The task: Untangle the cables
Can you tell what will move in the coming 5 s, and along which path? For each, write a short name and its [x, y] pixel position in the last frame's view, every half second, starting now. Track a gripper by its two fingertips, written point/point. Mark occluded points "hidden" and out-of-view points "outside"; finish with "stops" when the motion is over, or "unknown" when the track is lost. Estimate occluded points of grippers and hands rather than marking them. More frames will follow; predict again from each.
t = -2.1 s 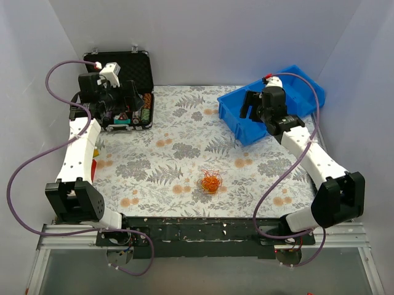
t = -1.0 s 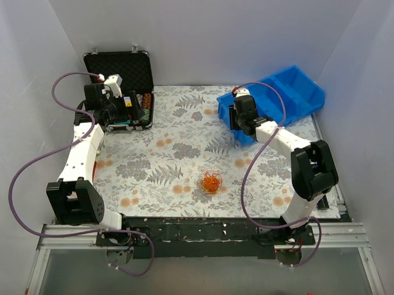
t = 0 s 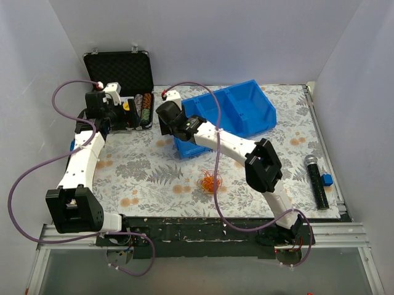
blue three-compartment bin: [224, 118] [224, 118] [224, 118] [217, 151] [217, 153] [215, 149] [214, 146] [214, 142] stops
orange and yellow cable tangle: [211, 183] [211, 183] [211, 183] [208, 186] [204, 191] stops
thin red cable: [211, 181] [211, 181] [211, 181] [208, 184] [204, 189] stops
thin white cable: [210, 183] [210, 183] [210, 183] [208, 186] [204, 191] stops
thin white cable: [211, 183] [211, 183] [211, 183] [208, 186] [204, 191] stops
robot's left gripper: [120, 122]/[140, 120] [154, 126]/[173, 127] [170, 127]/[181, 128] [173, 125]/[176, 126] [170, 129]/[175, 129] [164, 139]/[171, 139] [164, 129]/[170, 130] [163, 125]/[170, 126] [156, 111]/[176, 115] [173, 149]/[186, 162] [192, 174]/[202, 183]
robot's right gripper: [167, 126]/[178, 124] [224, 112]/[237, 113] [244, 122]/[257, 124] [245, 133]/[257, 134] [240, 142]/[249, 142] [231, 132]/[239, 132] [229, 126]/[236, 126] [228, 119]/[236, 119] [225, 110]/[242, 110] [217, 175]/[229, 169] [218, 174]/[230, 169]

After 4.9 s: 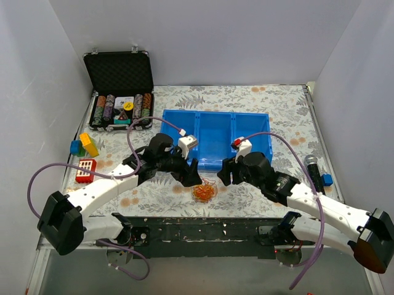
orange and yellow cable tangle: [204, 191] [204, 191] [204, 191] [204, 191] [205, 191] [207, 191] [209, 192] [212, 192] [215, 193] stops
thin red cable: [204, 189] [204, 189] [204, 189] [204, 188] [203, 186] [204, 174] [199, 145] [182, 107] [142, 60] [170, 102] [173, 114]
thin white cable: [204, 191] [204, 191] [204, 191] [204, 191] [204, 191] [205, 190] [207, 190] [210, 189] stops
thin white cable: [204, 191] [204, 191] [204, 191] [204, 191] [205, 191] [206, 191] [208, 192] [211, 191] stops
robot's left gripper: [192, 172]/[202, 181] [192, 175]/[203, 182] [200, 179]/[201, 180] [204, 173]/[204, 173] [203, 171]/[203, 172] [208, 158]/[208, 159] [205, 113]/[206, 113] [173, 58]/[175, 59] [126, 22]/[128, 22] [157, 59]/[158, 59] [160, 75]/[162, 76]
robot's right gripper: [218, 174]/[229, 168] [220, 174]/[231, 168] [221, 174]/[232, 169] [213, 178]/[224, 170] [205, 179]/[215, 169] [195, 184]/[203, 175] [201, 189]/[207, 184] [207, 192]/[214, 185] [213, 196]/[221, 190] stops

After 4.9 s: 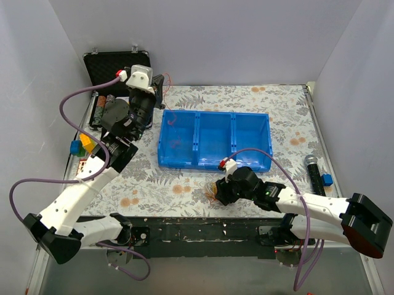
thin red cable: [172, 112] [178, 124] [182, 140] [180, 146] [179, 144] [179, 144] [179, 144] [179, 144] [179, 144] hidden hidden
robot's left gripper: [161, 75]/[163, 76] [170, 93]/[171, 94] [179, 118]/[180, 118] [172, 123]/[189, 135] [194, 136]/[204, 154] [205, 165]/[213, 177] [212, 171]/[218, 179] [213, 174]/[218, 179] [217, 175]/[218, 175] [219, 170]/[220, 171] [220, 170]/[220, 171]
robot's right gripper: [215, 196]/[223, 190] [216, 196]/[223, 189] [216, 194]/[223, 188] [216, 193]/[223, 187] [216, 189]/[223, 183] [224, 182]/[229, 179] [227, 184]/[230, 182] [227, 184]/[229, 182] [227, 184]/[229, 183] [219, 177]/[230, 170] [216, 167]/[225, 162]

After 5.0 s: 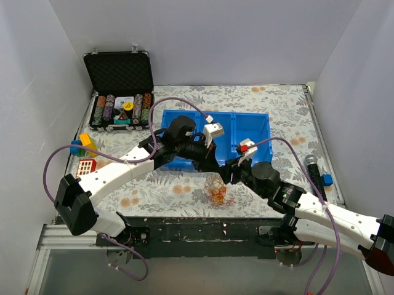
orange and yellow cable tangle: [217, 193] [217, 193] [217, 195] [220, 198] [223, 200] [224, 203] stops
thin white cable: [214, 184] [214, 180] [216, 174] [225, 154] [218, 112] [199, 94] [209, 115] [225, 113] [232, 112] [227, 86] [220, 123]
thin white cable: [215, 190] [215, 190] [215, 192] [219, 196] [222, 199] [224, 201] stops
robot's left gripper: [220, 170]/[221, 171] [225, 165]/[225, 166] [238, 144]/[238, 144] [240, 125]/[241, 126] [223, 51]/[224, 52] outside [217, 50]/[219, 51] [224, 69]/[226, 70] [232, 65]/[233, 66] [231, 32]/[233, 33] [232, 85]/[233, 85]
robot's right gripper: [216, 166]/[225, 161] [210, 156]/[216, 152] [204, 166]/[209, 162] [210, 184]/[215, 180] [213, 191]/[219, 186] [218, 196]/[224, 192] [220, 191]/[224, 188] [225, 190]/[227, 188] stops

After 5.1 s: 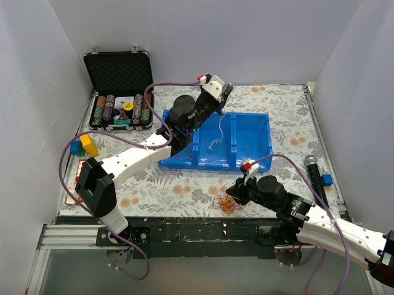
thin white cable: [219, 128] [219, 139] [214, 148] stops
thin white cable: [227, 202] [227, 202] [227, 202] [227, 202] [227, 202] [227, 202] [226, 200] [225, 195] [224, 190] [222, 187] [221, 185]
robot's left gripper: [231, 86]/[232, 86] [221, 110]/[222, 111] [216, 119]/[228, 130] [215, 121]/[228, 141] [212, 161]/[216, 182] [219, 177]/[219, 192] [223, 188]/[222, 199] [223, 186]/[224, 187] [213, 166]/[213, 167] [217, 164]/[218, 165] [218, 162]/[218, 164]
robot's right gripper: [226, 190]/[229, 189] [226, 190]/[229, 188] [226, 190]/[229, 189] [227, 190]/[229, 189] [223, 188]/[225, 186] [224, 186]/[225, 185] [226, 184]/[226, 183] [228, 181]/[229, 181] [228, 191]/[232, 188] [225, 180]/[238, 171] [225, 171]/[234, 163]

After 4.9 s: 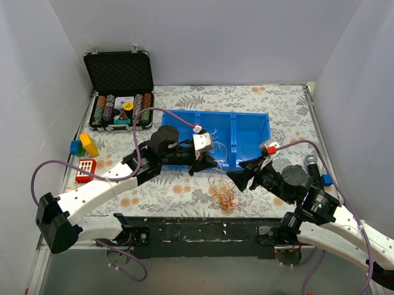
thin white cable: [221, 186] [222, 184] [224, 177] [229, 160] [232, 144] [217, 117] [214, 101] [216, 95] [216, 95] [219, 93] [218, 97]
robot's left gripper: [217, 164]/[218, 165] [219, 160]/[219, 161] [223, 152]/[223, 154] [228, 131]/[228, 132] [230, 108]/[231, 110] [213, 58]/[214, 59] [194, 37]/[196, 38] [190, 3]/[193, 4] [202, 7]/[204, 9] [215, 24]/[216, 26] [229, 32]/[231, 33]
robot's right gripper: [227, 172]/[238, 163] [217, 168]/[224, 161] [214, 166]/[216, 164] [211, 170]/[212, 170] [220, 185]/[221, 184] [220, 193]/[225, 188] [222, 198]/[228, 193] [221, 202]/[230, 196] [222, 201]/[229, 196] [224, 198]/[229, 194] [225, 195]/[230, 192]

